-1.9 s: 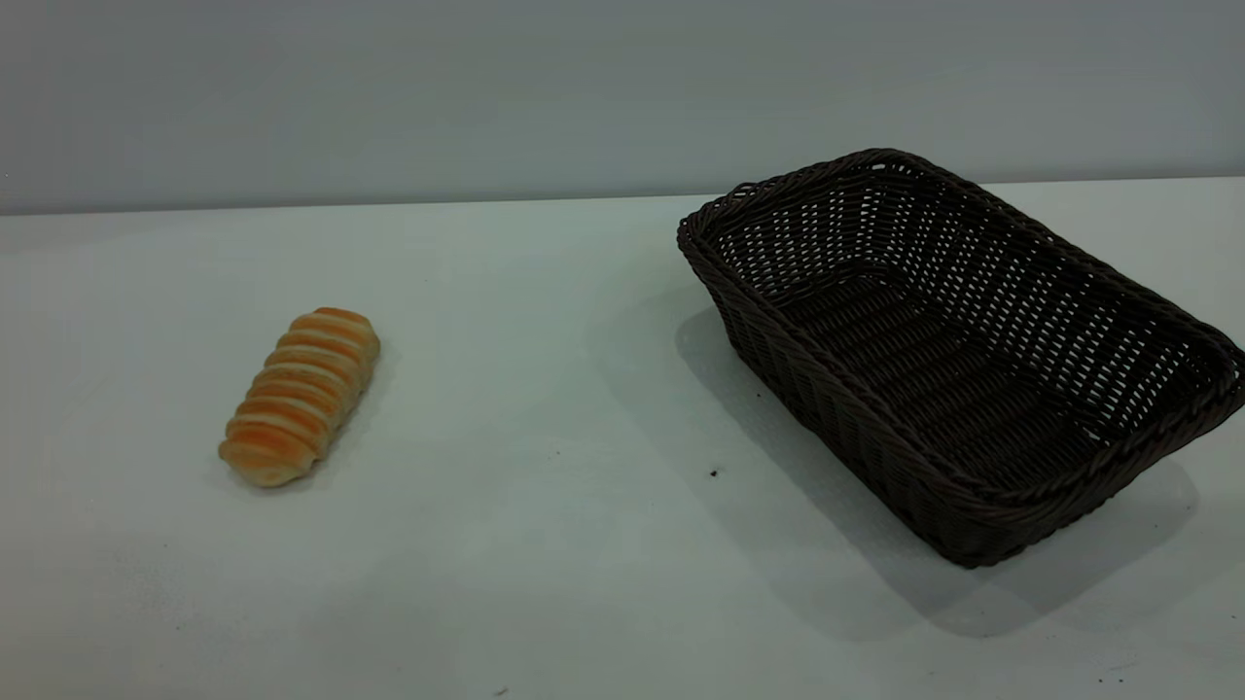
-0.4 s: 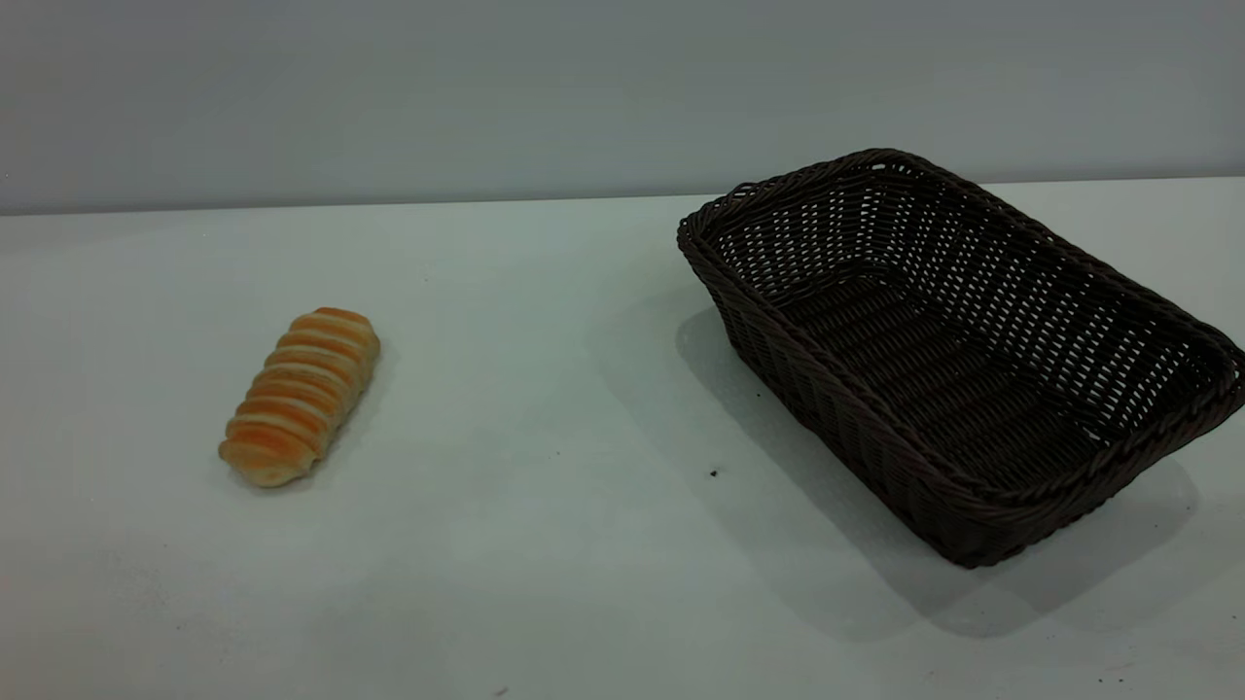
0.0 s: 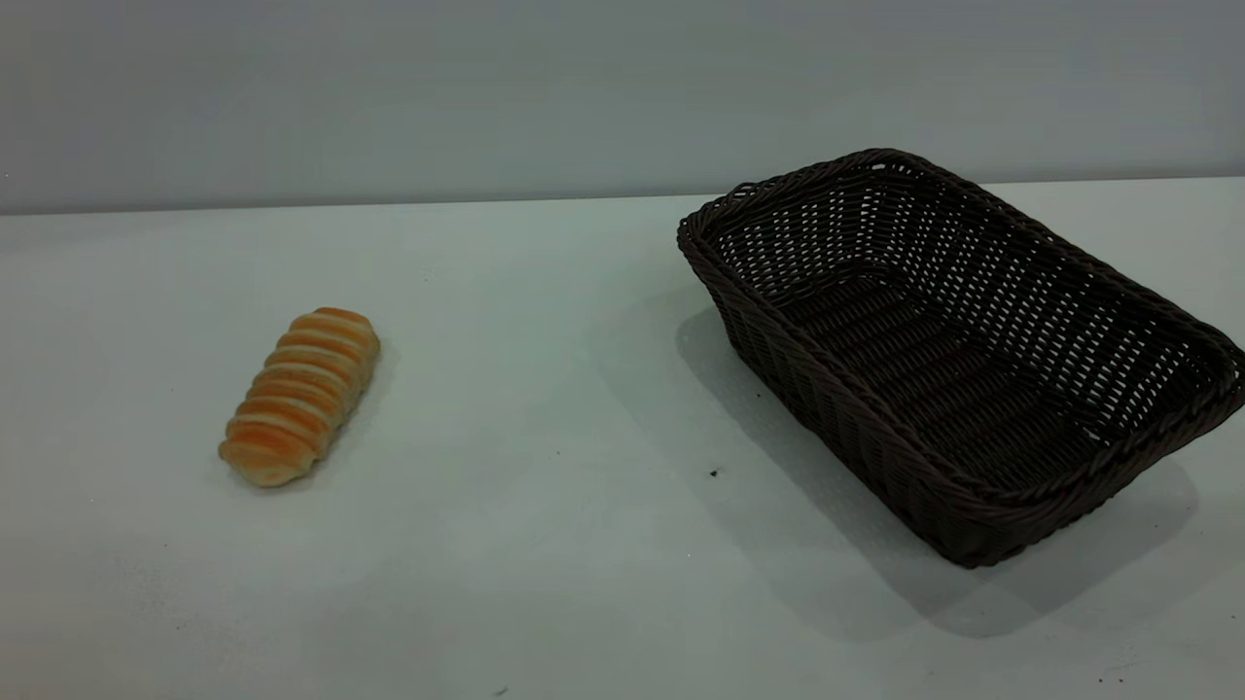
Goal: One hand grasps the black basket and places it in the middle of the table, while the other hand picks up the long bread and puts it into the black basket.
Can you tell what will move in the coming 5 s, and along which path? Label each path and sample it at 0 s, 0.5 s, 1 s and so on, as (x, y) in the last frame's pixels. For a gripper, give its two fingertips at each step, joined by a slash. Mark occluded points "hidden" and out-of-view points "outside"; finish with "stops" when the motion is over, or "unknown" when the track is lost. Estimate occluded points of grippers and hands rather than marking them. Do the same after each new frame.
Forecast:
black wicker basket: (957, 354) (957, 354) (957, 354) (957, 354) (957, 354) (957, 354) (957, 354) (948, 350) (793, 255) (686, 308) (610, 404)
robot's right gripper: outside outside outside outside outside (1180, 361)/outside (1136, 397)/(1211, 456) (1095, 475)/(1129, 502) (1004, 306)/(1036, 330) (854, 344)/(885, 353) (805, 398)/(834, 406)

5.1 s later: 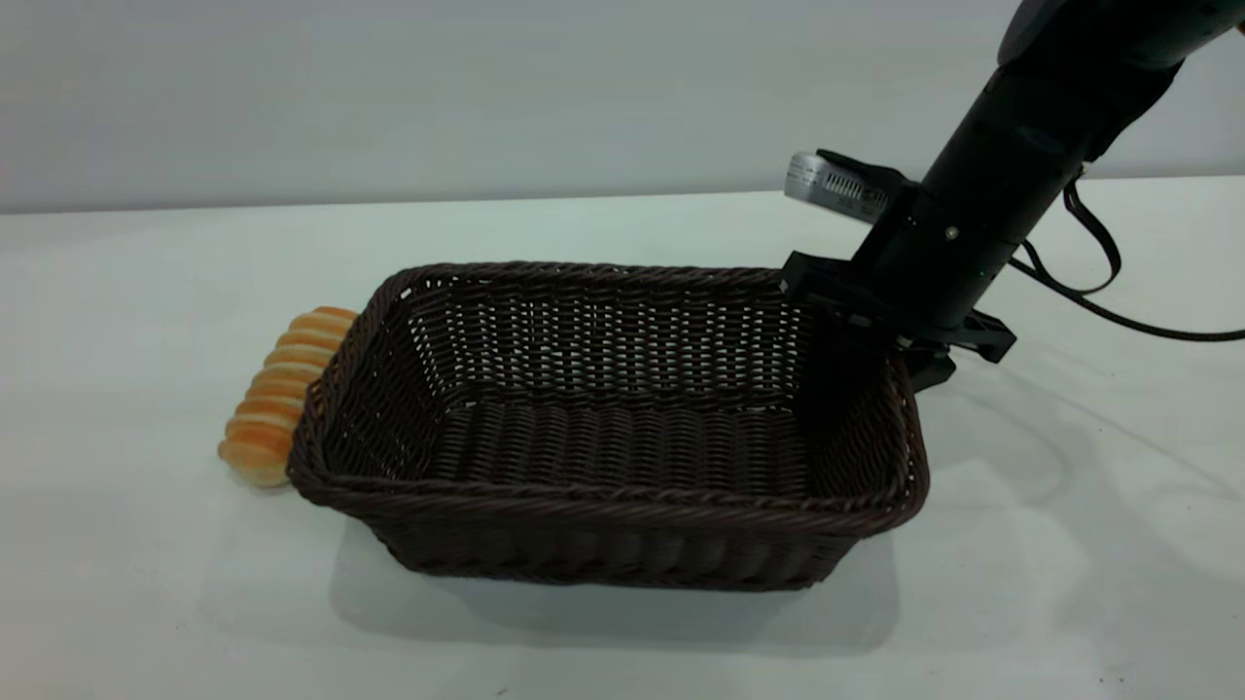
long ridged bread: (300, 395) (300, 395) (300, 395) (300, 395) (300, 395) (300, 395) (300, 395) (300, 388) (304, 354) (362, 129) (544, 336)
robot's left gripper: outside outside outside outside outside (61, 273)/(122, 302) (200, 352)/(229, 393) (249, 404)/(277, 446) (267, 385)/(272, 391) (328, 160)/(336, 165) (495, 344)/(500, 354)
robot's right gripper: (804, 412)/(834, 419) (801, 405)/(846, 415) (951, 228)/(1007, 246) (1175, 134)/outside outside outside outside stops

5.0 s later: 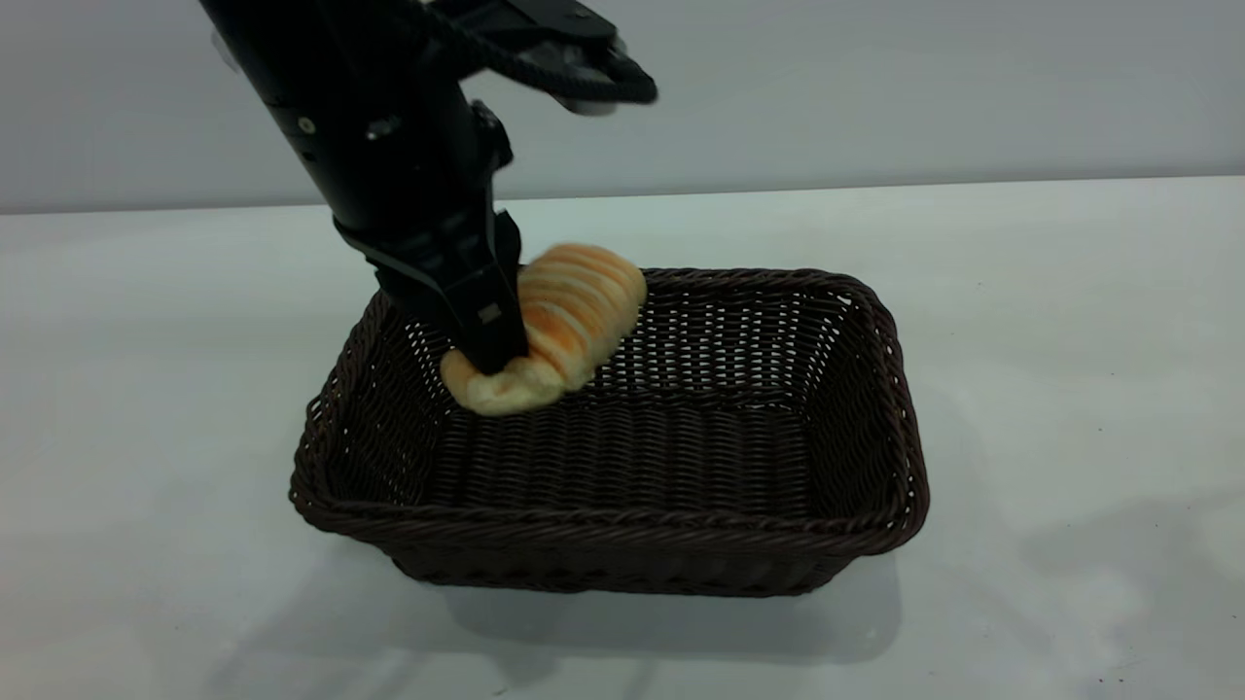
long ridged bread: (547, 329) (518, 416) (519, 451) stops
robot's left gripper: (493, 340)/(498, 349) (482, 331)/(514, 371) (124, 16)/(215, 81) outside outside outside outside outside outside outside outside

